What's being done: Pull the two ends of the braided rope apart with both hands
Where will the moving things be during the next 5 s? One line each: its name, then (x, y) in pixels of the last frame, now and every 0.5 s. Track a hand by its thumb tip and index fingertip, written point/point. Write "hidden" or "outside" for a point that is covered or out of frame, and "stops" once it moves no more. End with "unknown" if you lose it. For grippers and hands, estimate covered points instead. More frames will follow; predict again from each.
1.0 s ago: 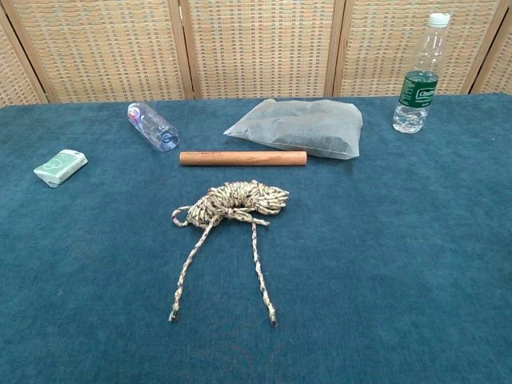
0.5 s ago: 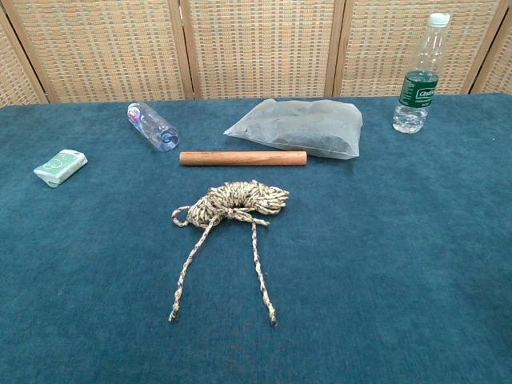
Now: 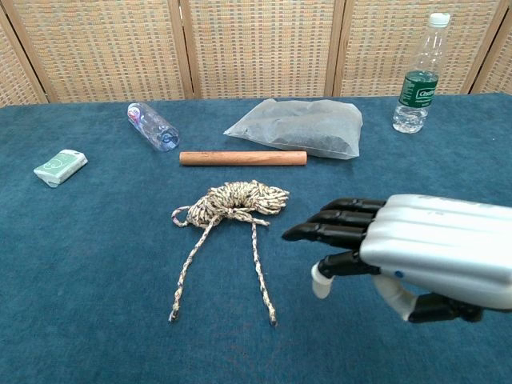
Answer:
right robot hand: (376, 278)/(322, 295) (298, 292)/(261, 306) (282, 302)/(254, 314) (309, 289)/(293, 304) (328, 238)/(313, 253) (326, 237)/(310, 227) (318, 254)/(307, 237) (320, 261)/(314, 248) (321, 261)/(319, 253) (318, 258)/(316, 252) (313, 252)/(311, 247)

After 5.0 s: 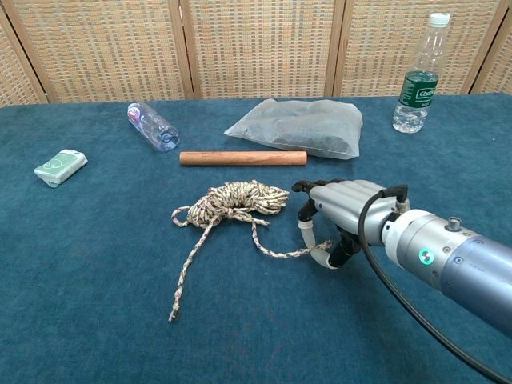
braided rope bundle: (237, 213) (237, 213) (237, 213) (237, 213) (237, 213) (238, 212) (238, 211) (238, 206) (226, 206) (228, 210) (225, 203)
left robot hand: outside (113, 272)/(162, 237) (155, 290)/(194, 271) (172, 297)/(201, 285) (182, 296)/(200, 290) (185, 291)/(194, 289) (178, 281)/(186, 279) (118, 219)/(124, 218) (55, 186)/(60, 183) (4, 172)/(8, 169) (0, 177)/(7, 168)
right robot hand: (313, 252)/(311, 247) (312, 253)/(310, 248) (309, 256)/(307, 250) (309, 257)/(307, 251) (311, 257)/(309, 252) (313, 258)/(310, 253) (314, 258)/(312, 253) (343, 234)/(341, 230) (371, 222)/(368, 217) (409, 206)/(406, 202) (422, 208)/(409, 187)

